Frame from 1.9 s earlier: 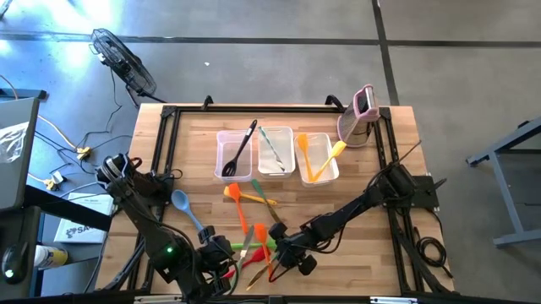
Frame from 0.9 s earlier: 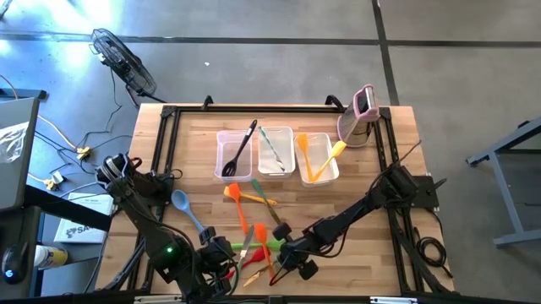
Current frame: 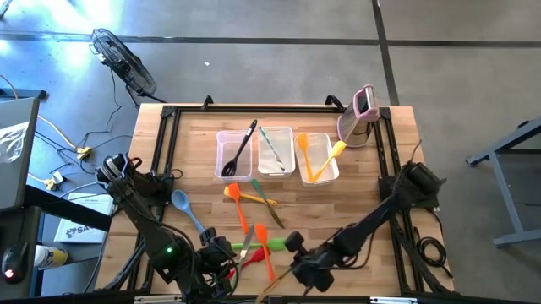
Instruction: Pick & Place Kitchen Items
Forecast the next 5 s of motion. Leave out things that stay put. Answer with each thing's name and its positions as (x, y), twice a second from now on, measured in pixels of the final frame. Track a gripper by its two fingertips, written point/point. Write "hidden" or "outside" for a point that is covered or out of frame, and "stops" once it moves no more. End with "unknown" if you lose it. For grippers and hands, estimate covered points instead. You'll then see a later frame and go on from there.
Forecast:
gold knife with green handle: (281, 277) (285, 275) (282, 270) (281, 268) (281, 268) (282, 269) (283, 271) (286, 272) (290, 269) (295, 263) (293, 244)
robot's left gripper: (237, 256)/(240, 264) (256, 245)/(257, 253) (279, 238)/(280, 246) (287, 251)/(286, 259) (291, 260)/(289, 267) (296, 260)/(293, 268) (294, 269)/(290, 275) (296, 264)/(295, 265) (297, 263)/(297, 263) (301, 256)/(300, 257) (300, 241)/(300, 241)
robot's right gripper: (293, 269)/(292, 267) (298, 265)/(297, 264) (289, 257)/(288, 255) (290, 255)/(290, 254) (292, 260)/(291, 258) (293, 261)/(292, 259) (292, 259)/(291, 257) (292, 260)/(292, 258) (291, 258)/(290, 255) (294, 256)/(292, 248) (313, 253)/(316, 236)

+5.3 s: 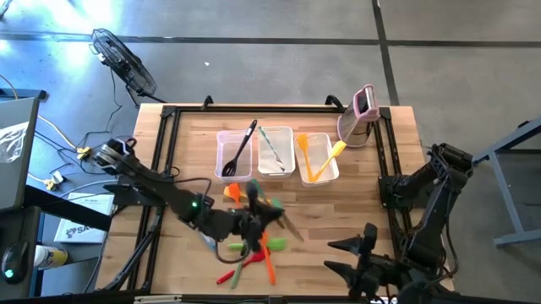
gold knife with green handle: (287, 220) (277, 184) (266, 147) (267, 141) (270, 148) (272, 150) (273, 152) stops
robot's left gripper: (286, 210)/(286, 210) (267, 161)/(268, 161) (259, 131)/(259, 132) (263, 132)/(263, 132) (269, 142)/(268, 142) (271, 148)/(271, 148) (273, 148)/(272, 149) (275, 155)/(273, 155) (278, 144)/(275, 145) (274, 134)/(269, 140) (264, 178)/(264, 188)

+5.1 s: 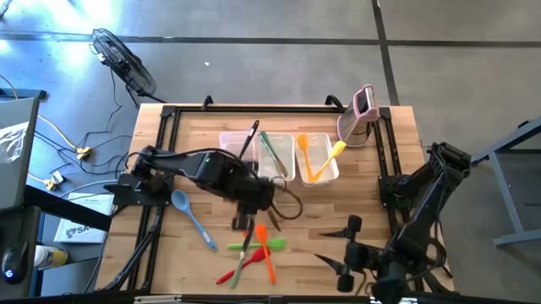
blue spoon: (194, 220) (194, 220) (194, 220) (194, 220) (194, 220) (194, 220) (194, 220) (194, 220) (196, 221) (209, 220) (226, 205)
robot's left gripper: (259, 197)/(259, 207) (221, 243)/(216, 252) (188, 222)/(185, 231) (202, 236)/(200, 244) (207, 244)/(205, 252) (198, 218)/(194, 226) (195, 218)/(190, 225) (194, 220)/(191, 223) (196, 219)/(194, 220) (200, 219)/(198, 221) (232, 205)/(232, 208)
robot's right gripper: (316, 253)/(320, 235) (298, 245)/(302, 229) (285, 234)/(288, 217) (280, 246)/(280, 229) (283, 248)/(283, 231) (282, 244)/(282, 227) (282, 245)/(282, 229) (282, 245)/(282, 229) (282, 246)/(283, 229) (283, 246)/(283, 230) (286, 269)/(282, 251)

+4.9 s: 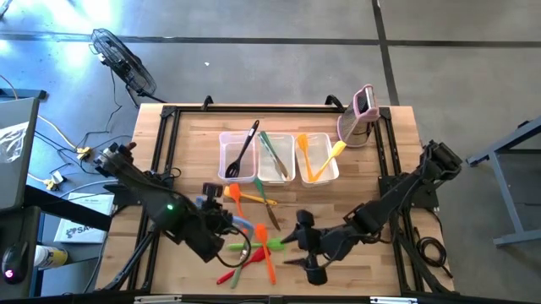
blue spoon: (225, 216) (229, 158) (232, 120) (234, 113) (236, 106) (227, 117) (227, 134) (225, 139) (231, 145) stops
robot's left gripper: (226, 212)/(226, 214) (243, 165)/(244, 168) (231, 100)/(233, 102) (266, 96)/(268, 99) (237, 105)/(239, 106) (228, 115)/(230, 116) (228, 134)/(230, 135) (227, 139)/(229, 140) (231, 144)/(233, 145) (233, 150)/(235, 152) (233, 148)/(235, 150)
robot's right gripper: (284, 262)/(282, 245) (298, 288)/(292, 269) (287, 265)/(285, 246) (279, 249)/(278, 231) (283, 248)/(282, 230) stops

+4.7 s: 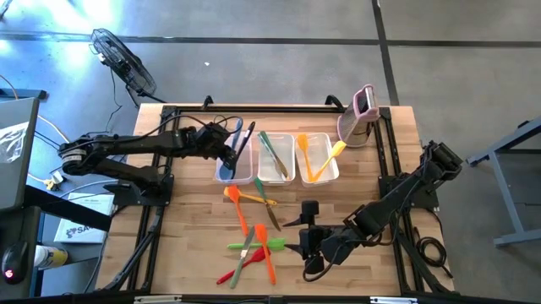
robot's left gripper: (233, 150)/(235, 151) (232, 148)/(235, 150) (232, 149)/(235, 151) (230, 147)/(237, 153) (231, 145)/(236, 152) (227, 183)/(225, 194) (233, 195)/(229, 207) (240, 203)/(234, 213) stops

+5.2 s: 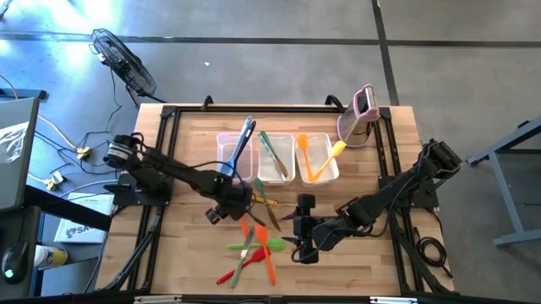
orange spoon: (239, 212) (240, 212) (239, 213) (239, 213) (236, 215) (232, 216) (236, 248) (252, 249) (260, 239) (264, 236) (265, 236)
robot's left gripper: (238, 207)/(229, 214) (236, 210)/(233, 213) (234, 214)/(233, 215) (229, 208)/(228, 209) (216, 208)/(215, 209) (220, 210)/(219, 211) (241, 247)/(240, 248) (259, 247)/(259, 248) (272, 234)/(271, 235) (274, 234)/(273, 235) (279, 228)/(274, 234)
robot's right gripper: (282, 237)/(282, 221) (283, 239)/(283, 223) (283, 240)/(283, 223) (284, 242)/(284, 225) (286, 245)/(285, 228) (281, 247)/(280, 230) (275, 253)/(273, 234) (273, 248)/(273, 229) (268, 250)/(264, 230) (264, 237)/(262, 226) (265, 235)/(265, 234)

